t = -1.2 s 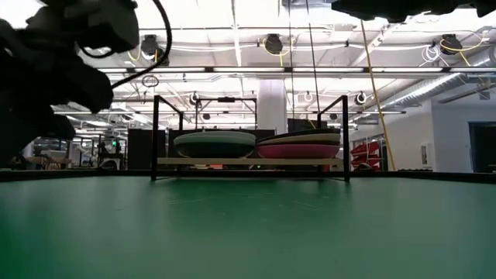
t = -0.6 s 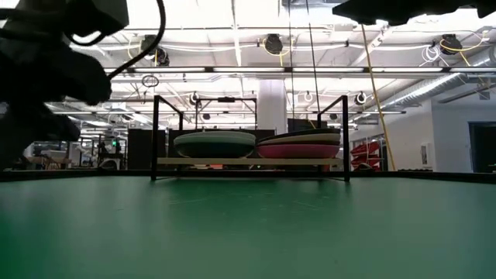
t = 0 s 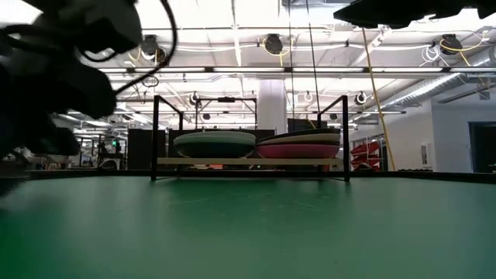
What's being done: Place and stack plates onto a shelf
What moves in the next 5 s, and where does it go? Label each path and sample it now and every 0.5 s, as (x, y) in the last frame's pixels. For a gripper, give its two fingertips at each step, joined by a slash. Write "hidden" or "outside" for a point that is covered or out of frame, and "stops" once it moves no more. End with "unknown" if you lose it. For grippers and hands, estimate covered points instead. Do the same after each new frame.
dark gray plate: (2, 184) (86, 158) (170, 132) (220, 121) (220, 133) stops
robot's left gripper: outside (168, 104)/(168, 103) (197, 89)/(197, 89) (199, 115)/(201, 114) (200, 97)/(208, 91) (191, 22)/(193, 18) (166, 9)/(166, 9) (158, 40)/(158, 40) (150, 63)/(150, 63) (151, 81)/(151, 81) (151, 80)/(151, 80)
robot's right gripper: (342, 12)/(335, 15) (341, 10)/(335, 12) (342, 10)/(335, 13) (342, 10)/(335, 14) (342, 12)/(335, 15) outside outside (395, 26)/(388, 32) (390, 51)/(388, 52) (388, 63)/(388, 63) (388, 63)/(388, 63)

